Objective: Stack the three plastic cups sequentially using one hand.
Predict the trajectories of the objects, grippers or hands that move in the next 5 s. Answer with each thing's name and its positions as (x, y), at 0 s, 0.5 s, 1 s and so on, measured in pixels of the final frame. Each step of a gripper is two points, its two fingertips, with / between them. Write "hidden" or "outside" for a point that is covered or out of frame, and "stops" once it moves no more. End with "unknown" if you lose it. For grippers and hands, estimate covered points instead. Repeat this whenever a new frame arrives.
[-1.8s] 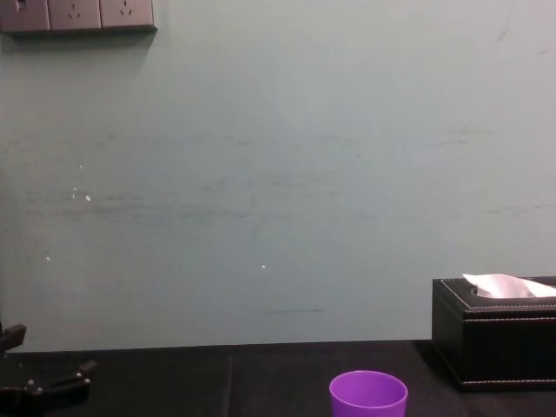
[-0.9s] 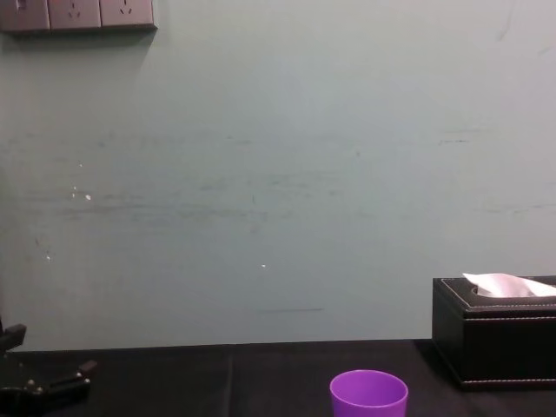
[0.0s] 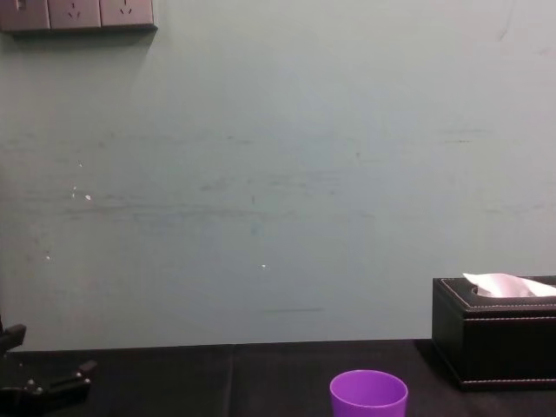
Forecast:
yellow-green plastic cup: hidden hidden (540, 415) (529, 370) (496, 334) (438, 321) (408, 324) (396, 326) (390, 329) (384, 335) (379, 339)
right gripper: outside outside outside outside (488, 327)/(500, 298) (422, 308)/(442, 281) (390, 313)/(412, 287) (377, 317)/(399, 292) (371, 321)/(393, 296) (364, 329)/(387, 303) (359, 333)/(382, 307)

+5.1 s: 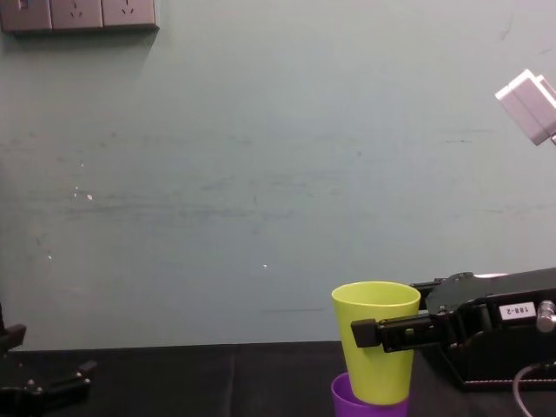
yellow-green plastic cup: (378, 340) (374, 341) (371, 341) (369, 341) (368, 344) (369, 388) (370, 413) stops
right gripper: (358, 334)/(381, 308) (354, 335)/(376, 309) (351, 335)/(374, 310) (349, 335)/(372, 310) (347, 335)/(371, 309) (345, 337)/(376, 304) (349, 340)/(380, 302) (380, 353)/(407, 310) (429, 406)/(457, 366) outside outside

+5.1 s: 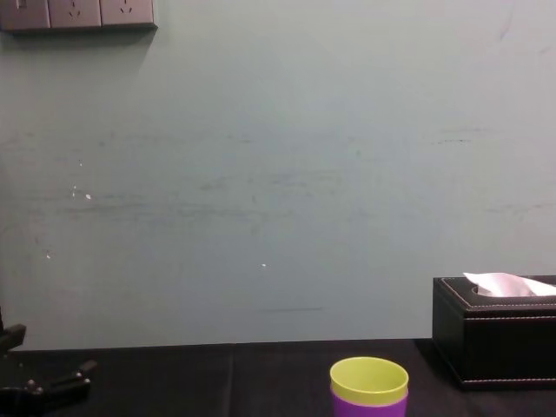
blue plastic cup: hidden hidden hidden hidden hidden hidden hidden hidden hidden (378, 355) (381, 324)
right gripper: outside outside outside outside outside outside outside outside (315, 408)/(340, 403) (346, 366)/(369, 334) (361, 317)/(383, 282)

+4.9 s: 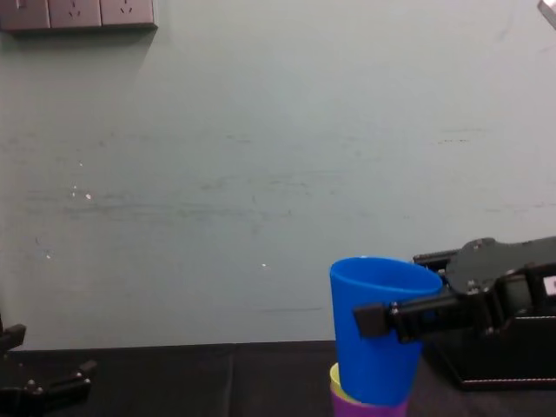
blue plastic cup: (381, 328) (381, 308) (373, 310) (374, 317) (372, 323) (370, 331) (369, 338) (370, 342) (370, 378) (370, 400) (370, 400)
right gripper: (361, 321)/(383, 284) (361, 301)/(384, 273) (352, 303)/(374, 278) (354, 310)/(376, 286) (351, 316)/(374, 293) (349, 326)/(372, 301) (348, 333)/(371, 308) (349, 337)/(371, 312) (347, 340)/(375, 306) (346, 341)/(377, 302) (376, 354)/(408, 315)

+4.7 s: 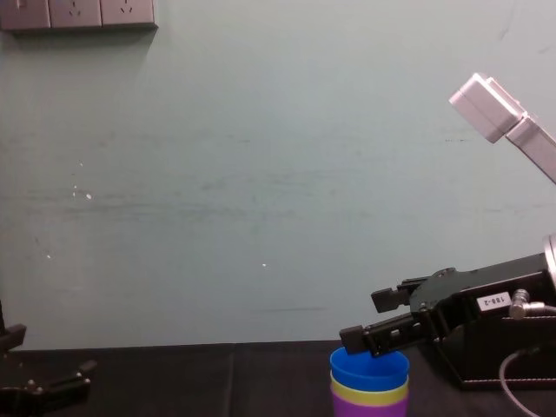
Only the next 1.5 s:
right gripper: (346, 341)/(377, 302) (397, 362)/(429, 324) (448, 382)/(481, 346) (488, 399)/(523, 363)

